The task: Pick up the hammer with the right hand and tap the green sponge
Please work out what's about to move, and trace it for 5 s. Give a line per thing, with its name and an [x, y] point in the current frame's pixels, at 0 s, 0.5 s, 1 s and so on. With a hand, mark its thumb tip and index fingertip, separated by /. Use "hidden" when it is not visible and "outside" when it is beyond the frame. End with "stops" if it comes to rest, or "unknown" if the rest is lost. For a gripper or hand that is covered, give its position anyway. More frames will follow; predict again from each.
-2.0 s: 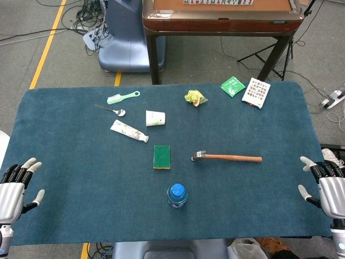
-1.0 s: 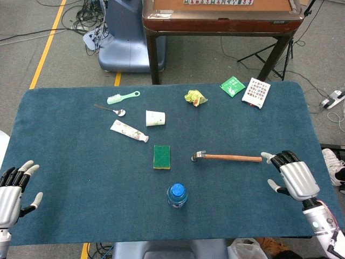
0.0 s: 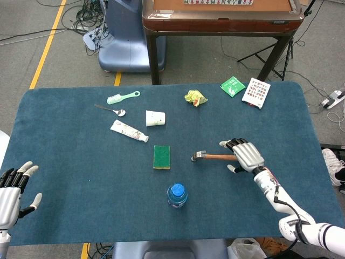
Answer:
right robot hand: [229, 166]/[220, 144] [217, 161]/[209, 147] [215, 161]/[209, 151] [216, 160]/[209, 152] [215, 160]/[209, 153] [215, 159]/[209, 153] [216, 158]/[209, 153] [215, 158]/[208, 152] [215, 159]/[210, 153] stops

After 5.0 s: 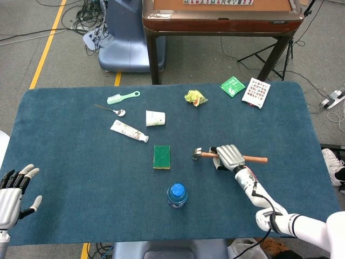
claw hammer with wooden handle: [229, 156] [229, 154] [226, 152] [218, 149] [204, 149] [196, 151] [200, 146] [197, 150] [196, 149] [209, 148] [214, 151]
left robot hand: [40, 196]/[39, 169] [40, 196]/[39, 169] [39, 197]/[38, 170] [37, 198]/[35, 170] [34, 200]/[31, 173] [32, 202]/[29, 175] [36, 201]/[33, 173] [34, 202]/[31, 174] [35, 202]/[31, 174] [39, 200]/[37, 173] [39, 200]/[37, 173]
right robot hand: [214, 158]/[211, 153] [213, 156]/[210, 152] [210, 154]/[206, 149] [203, 152]/[199, 147] [189, 152]/[185, 147] [182, 155]/[177, 149] [185, 149]/[181, 144] [183, 153]/[178, 148] [181, 151]/[177, 146] [195, 149]/[191, 144] [200, 152]/[196, 147]

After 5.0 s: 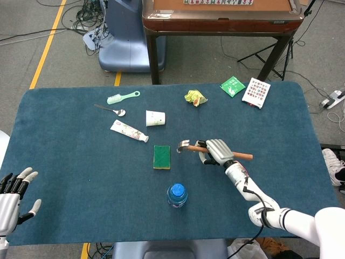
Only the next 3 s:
claw hammer with wooden handle: [214, 151] [203, 150] [197, 152] [206, 150] [219, 149] [221, 156] [221, 160]
right robot hand: [200, 152]/[196, 147] [190, 151]/[185, 146] [183, 154]/[179, 149] [192, 152]/[188, 147] [204, 150]/[200, 146] [207, 154]/[203, 135] [224, 157]/[221, 127]

